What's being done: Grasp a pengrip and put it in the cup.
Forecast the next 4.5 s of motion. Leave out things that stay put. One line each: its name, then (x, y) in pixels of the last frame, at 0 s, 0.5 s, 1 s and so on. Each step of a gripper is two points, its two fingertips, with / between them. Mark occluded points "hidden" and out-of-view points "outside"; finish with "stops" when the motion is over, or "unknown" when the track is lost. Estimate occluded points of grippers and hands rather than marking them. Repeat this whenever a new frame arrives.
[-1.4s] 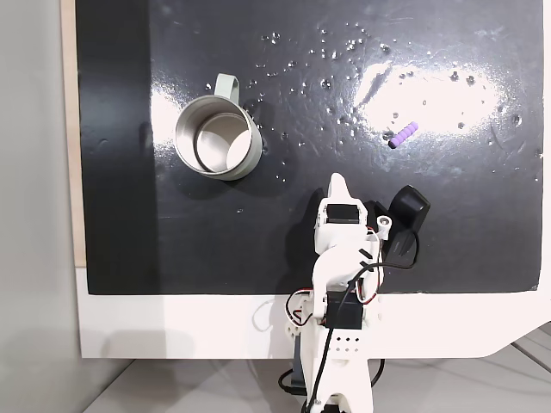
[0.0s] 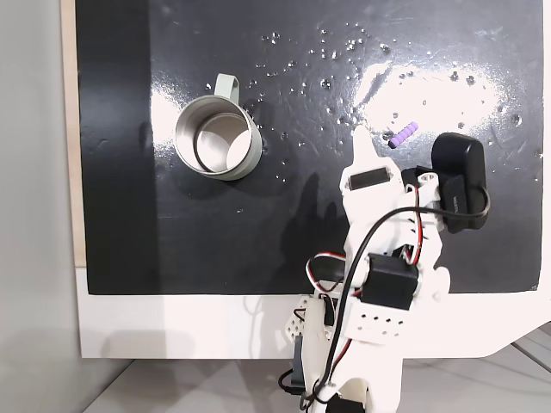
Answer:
white robot gripper: (358, 128)/(363, 127) (386, 103)/(395, 104) (391, 106)/(413, 115) (399, 114)/(418, 133) (398, 121)/(408, 133) (405, 128)/(412, 139) (385, 111)/(393, 119) (271, 105)/(282, 108) (208, 128)/(218, 128) (195, 142)/(216, 135)

